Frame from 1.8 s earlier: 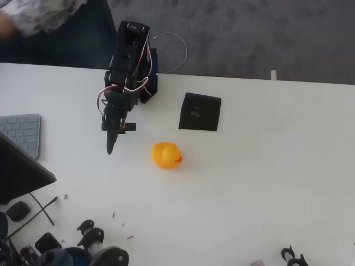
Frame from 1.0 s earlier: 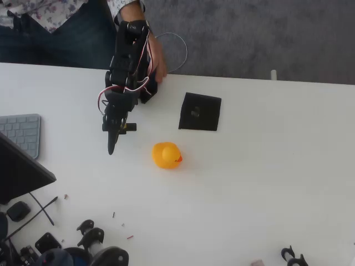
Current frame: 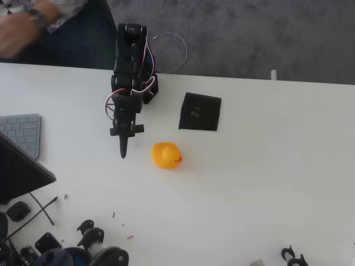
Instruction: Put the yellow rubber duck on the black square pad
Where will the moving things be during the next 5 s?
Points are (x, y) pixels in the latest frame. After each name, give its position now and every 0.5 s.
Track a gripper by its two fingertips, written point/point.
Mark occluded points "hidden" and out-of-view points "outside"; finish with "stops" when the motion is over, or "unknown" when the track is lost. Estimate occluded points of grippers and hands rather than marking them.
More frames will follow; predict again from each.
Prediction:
black robot gripper: (124, 156)/(123, 158) (124, 156)/(123, 158) (122, 155)/(121, 158) (114, 147)/(113, 150) (118, 144)/(131, 146) (138, 148)/(155, 149) (158, 153)/(180, 151) (166, 155)/(188, 152) (164, 154)/(187, 152) (163, 153)/(185, 152) (159, 154)/(181, 154)

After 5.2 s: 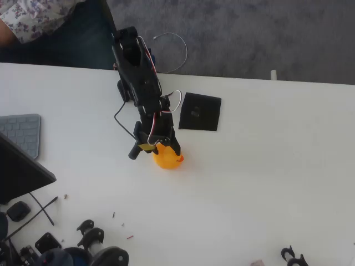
yellow rubber duck: (168, 155) (168, 155) (168, 155) (166, 156) (164, 156) (163, 158) (171, 162) (194, 151) (204, 118) (189, 99) (194, 103)
black robot gripper: (157, 155)/(179, 156) (163, 151)/(185, 151) (160, 152)/(182, 154) (159, 152)/(180, 154) (158, 152)/(178, 154) (158, 154)/(177, 156) (165, 158)/(185, 158) (188, 147)/(206, 144) (200, 116)/(215, 107) (187, 96)/(202, 89) (192, 100)/(207, 93)

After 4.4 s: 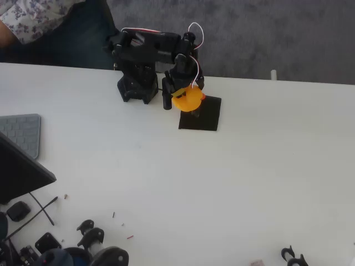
yellow rubber duck: (188, 98) (193, 102) (198, 106) (201, 108) (203, 109) stops
black robot gripper: (186, 95)/(201, 89) (191, 99)/(206, 92) (195, 104)/(210, 96) (199, 108)/(218, 98) (203, 107)/(229, 96) (194, 116)/(221, 110) (150, 133)/(171, 136) (116, 137)/(115, 140) (115, 146)/(114, 149) (119, 142)/(118, 145) (121, 140)/(121, 143)

